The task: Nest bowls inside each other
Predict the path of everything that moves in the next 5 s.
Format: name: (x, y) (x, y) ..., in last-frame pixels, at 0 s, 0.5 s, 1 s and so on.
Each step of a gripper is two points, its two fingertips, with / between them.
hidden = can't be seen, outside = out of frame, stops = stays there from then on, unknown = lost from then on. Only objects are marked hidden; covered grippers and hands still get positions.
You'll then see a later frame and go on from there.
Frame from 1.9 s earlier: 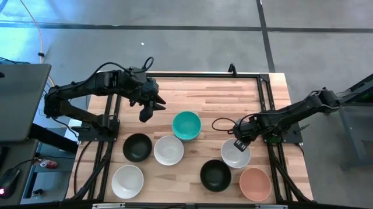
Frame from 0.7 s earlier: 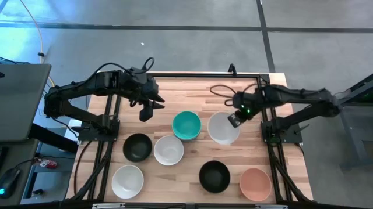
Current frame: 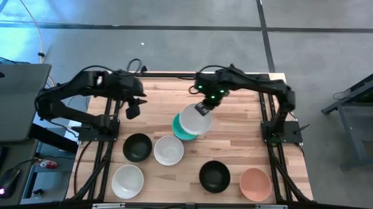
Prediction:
white bowl: (195, 119) (186, 122) (185, 124) (187, 129) stops
robot's left gripper: (146, 96)/(146, 101) (126, 90)/(127, 95) (124, 94)/(125, 99) (124, 94)/(126, 99) (125, 95)/(126, 99) (127, 104)/(128, 108) (129, 119)/(130, 123) (132, 126)/(131, 130) (134, 131)/(134, 135) (138, 133)/(138, 135) (139, 133)/(139, 133)
robot's right gripper: (206, 109)/(206, 109) (196, 112)/(196, 112) (195, 113)/(195, 113) (196, 118)/(196, 118) (196, 118)/(197, 117) (196, 116)/(199, 113) (198, 109)/(200, 105) (212, 101)/(213, 96) (227, 92)/(228, 87) stops

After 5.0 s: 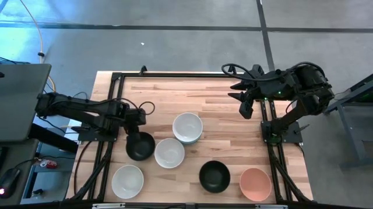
black bowl: (140, 146) (143, 134) (155, 121) (171, 117) (180, 122) (188, 125) stops
robot's left gripper: (139, 133)/(139, 133) (138, 121)/(138, 121) (150, 107)/(150, 107) (170, 103)/(170, 103) (183, 110)/(183, 110) (186, 112)/(186, 112) (185, 112)/(185, 112) (188, 110)/(188, 112) (179, 104)/(180, 110) (169, 110)/(169, 116) (167, 125)/(168, 131)
robot's right gripper: (229, 94)/(231, 89) (229, 95)/(231, 89) (231, 96)/(233, 90) (232, 100)/(233, 94) (235, 102)/(236, 96) (236, 106)/(237, 99) (237, 110)/(238, 104) (238, 110)/(238, 104) (238, 111)/(238, 104) (238, 115)/(239, 108) (240, 108)/(242, 103)

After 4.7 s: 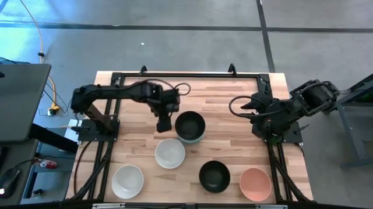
white bowl: (170, 153) (170, 153) (170, 153) (170, 153) (170, 153) (170, 153) (169, 153) (168, 153) (161, 143) (161, 129) (174, 121)
robot's left gripper: (168, 117)/(169, 123) (168, 130)/(169, 136) (163, 136)/(164, 141) (163, 138)/(164, 142) (163, 138)/(165, 142) (165, 138)/(166, 141) (166, 139)/(166, 140) (165, 140)/(165, 140) (157, 131)/(157, 131) (153, 115)/(153, 115) (168, 103)/(168, 103)

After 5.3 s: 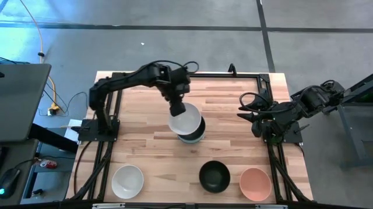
white bowl: (185, 119) (189, 122) (191, 125) stops
robot's left gripper: (180, 104)/(180, 104) (186, 109)/(186, 109) (189, 111)/(189, 111) (188, 114)/(188, 114) (187, 112)/(187, 112) (186, 105)/(187, 110) (178, 93)/(180, 99) (166, 79)/(168, 85) (159, 75)/(161, 81) (160, 78)/(162, 84) (161, 79)/(162, 86)
robot's right gripper: (237, 114)/(238, 109) (238, 115)/(239, 109) (238, 115)/(239, 109) (238, 115)/(239, 110) (238, 115)/(239, 110) (240, 120)/(241, 115) (235, 144)/(236, 139) (226, 159)/(228, 155) (223, 162)/(225, 158) (219, 166)/(222, 162) (222, 165)/(223, 163)

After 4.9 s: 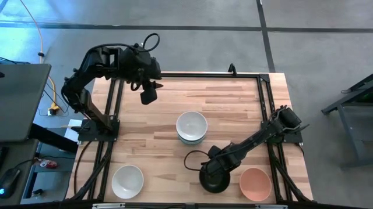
black bowl: (214, 177) (214, 178) (214, 178) (214, 179) (214, 178) (216, 177) (217, 168) (217, 152) (216, 132) (208, 117) (195, 116)
robot's left gripper: (161, 79)/(162, 86) (161, 79)/(162, 86) (161, 79)/(162, 86) (161, 79)/(162, 86) (161, 79)/(162, 86) (161, 79)/(162, 86) (161, 79)/(162, 86) (159, 73)/(160, 79) (159, 72)/(160, 78) (159, 72)/(160, 78) (146, 70)/(148, 76)
robot's right gripper: (222, 165)/(224, 163) (222, 165)/(223, 165) (221, 167)/(222, 166) (222, 168)/(224, 165) (222, 167)/(223, 165) (224, 165)/(224, 165) (227, 160)/(227, 160) (228, 142)/(228, 142) (228, 122)/(228, 122) (220, 107)/(220, 107) (206, 107)/(206, 107)

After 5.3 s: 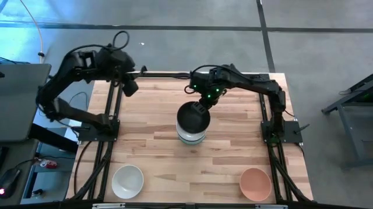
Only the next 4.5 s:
black bowl: (194, 117) (192, 121) (191, 124) stops
robot's left gripper: (135, 71)/(138, 76) (126, 73)/(129, 78) (124, 74)/(127, 79) (123, 74)/(126, 79) (123, 74)/(126, 79) (124, 75)/(127, 80) (125, 75)/(128, 81) (125, 75)/(128, 81) (125, 76)/(128, 82) (123, 120)/(122, 125)
robot's right gripper: (204, 108)/(204, 108) (202, 111)/(202, 111) (201, 117)/(201, 117) (200, 117)/(200, 117) (199, 118)/(203, 115) (201, 113)/(204, 111) (202, 112)/(202, 112) (201, 114)/(201, 114) (202, 111)/(203, 110) (216, 114)/(217, 110)

